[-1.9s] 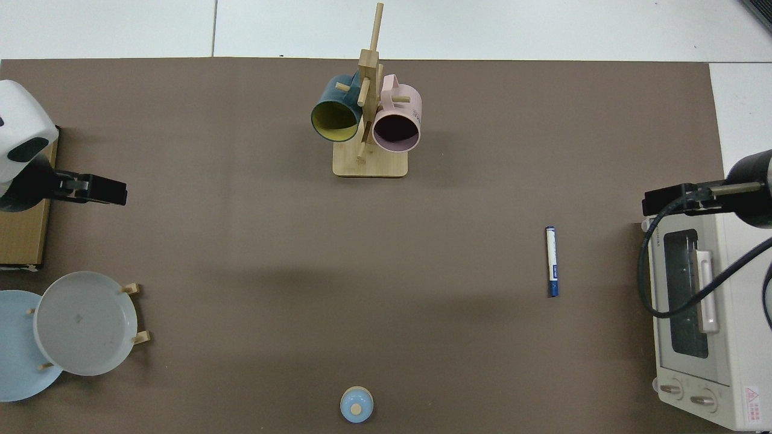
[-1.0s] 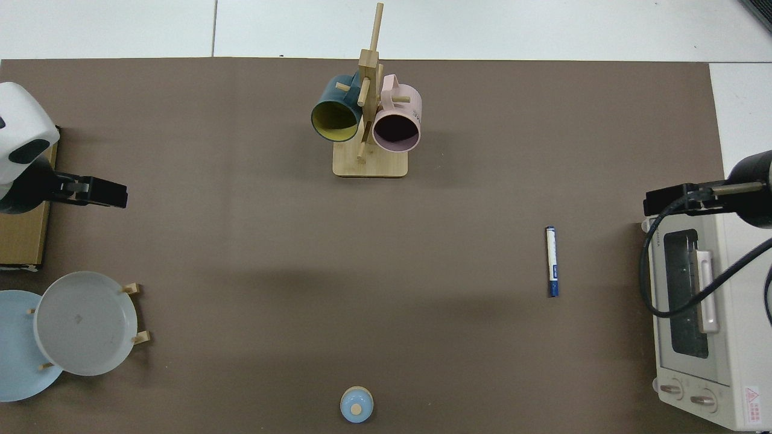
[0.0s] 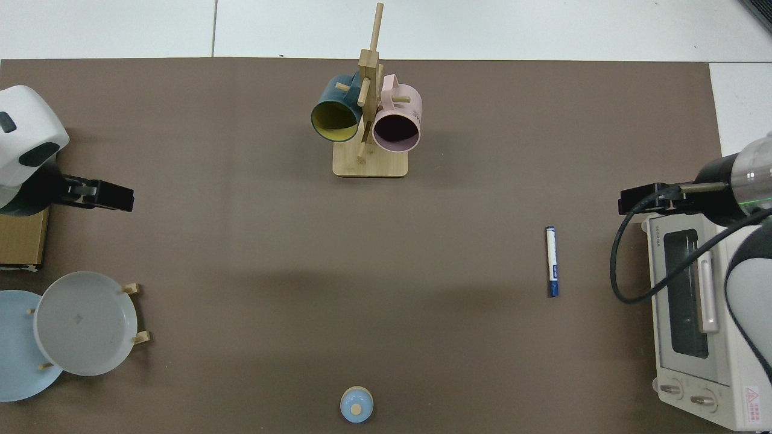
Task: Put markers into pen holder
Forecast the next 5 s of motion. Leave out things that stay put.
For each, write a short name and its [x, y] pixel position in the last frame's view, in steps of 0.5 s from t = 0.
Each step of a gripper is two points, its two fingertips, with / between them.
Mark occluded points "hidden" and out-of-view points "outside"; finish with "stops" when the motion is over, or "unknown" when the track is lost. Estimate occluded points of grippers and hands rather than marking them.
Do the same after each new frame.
white marker with blue cap: [552, 262] [552, 262] [552, 262] [552, 262] [552, 262] [552, 262] [552, 262] [543, 250] [506, 256] [440, 269] [386, 261]
robot's left gripper: [128, 204]/[65, 198] [128, 205]/[65, 198] [128, 205]/[65, 198] [129, 206]/[66, 199] [129, 206]/[66, 200] [128, 206]/[65, 200] [126, 208]/[64, 198] [131, 213]/[72, 192] [138, 227]/[99, 179] [156, 240]/[144, 179] [198, 271]/[196, 209]
robot's right gripper: [685, 208]/[623, 208] [638, 214]/[585, 213] [602, 223]/[555, 222] [585, 234]/[542, 234] [573, 238]/[539, 238] [562, 240]/[538, 241] [554, 238]/[546, 238] [553, 220]/[545, 219] [522, 230]/[514, 226] [463, 251]/[457, 244] [415, 253]/[412, 243]

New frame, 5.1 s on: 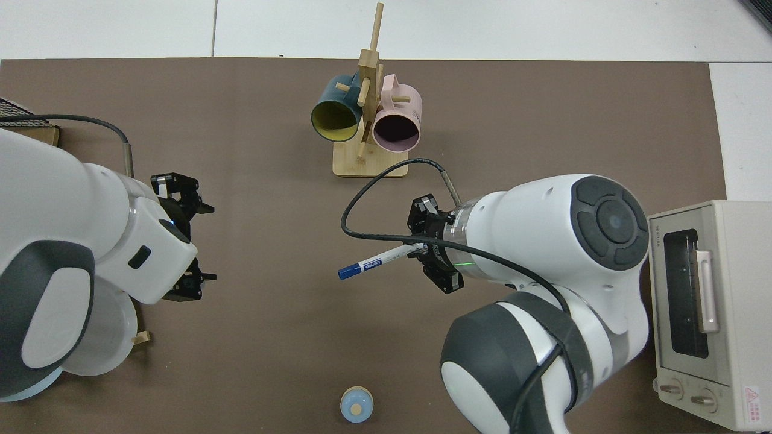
white marker with blue cap: [379, 259] [354, 269] [349, 260] [343, 259] [340, 260] [340, 260] [344, 262] [346, 262] [345, 260] [334, 260] [241, 249]
robot's left gripper: [206, 274]/[204, 212] [270, 285]/[263, 225] [300, 292]/[288, 233] [323, 296]/[309, 242] [325, 289]/[314, 251] [326, 285]/[318, 256] [323, 274]/[320, 263] [322, 275]/[319, 265] [319, 274]/[316, 264] [294, 275]/[291, 265] [180, 255]/[178, 245]
robot's right gripper: [413, 253]/[410, 243] [389, 264]/[386, 254] [385, 256]/[383, 246] [373, 260]/[372, 250] [373, 260]/[371, 249] [373, 259]/[372, 249] [373, 261]/[371, 250] [398, 279]/[384, 226] [503, 259]/[466, 216] [604, 241]/[548, 221] [626, 230]/[569, 219]

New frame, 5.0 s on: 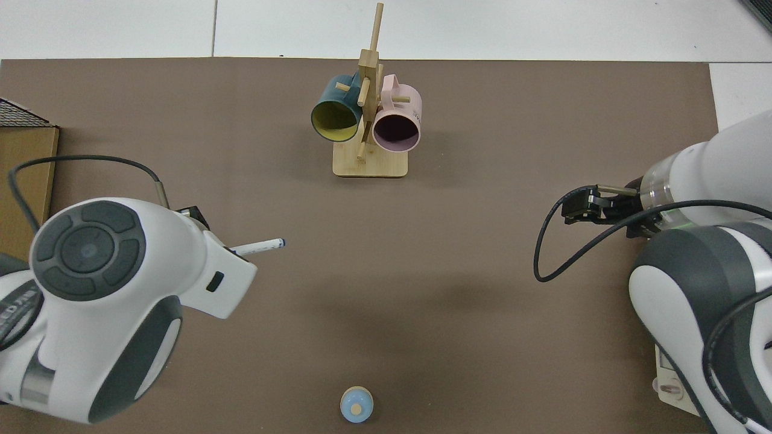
white marker with blue cap: [242, 250] [106, 221] [41, 203] hidden hidden hidden hidden hidden hidden hidden hidden
robot's left gripper: [182, 255]/[179, 245] [68, 228]/[68, 216] outside outside outside outside outside outside outside outside [58, 194]/outside
robot's right gripper: [626, 230]/[569, 219] [657, 203]/[597, 193] [673, 196]/[614, 187] [672, 215]/[613, 206] [685, 214]/[624, 204] stops

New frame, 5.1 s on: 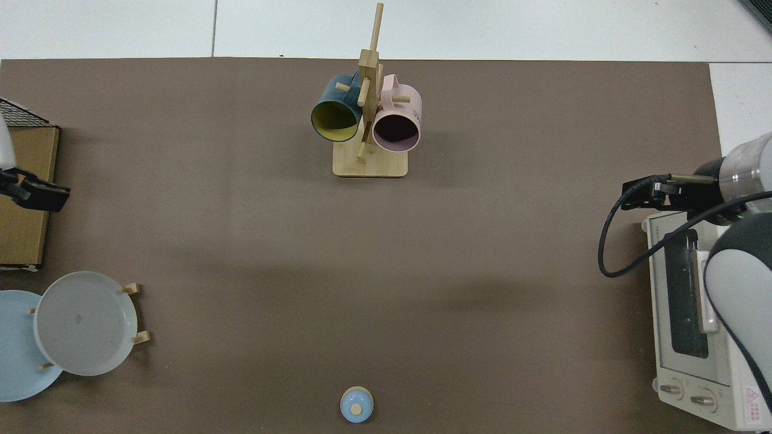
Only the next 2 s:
robot's left gripper: [71, 194]/[8, 165] [115, 199]/[50, 186] [123, 204]/[59, 192] [137, 202]/[73, 195] [147, 202]/[83, 197]

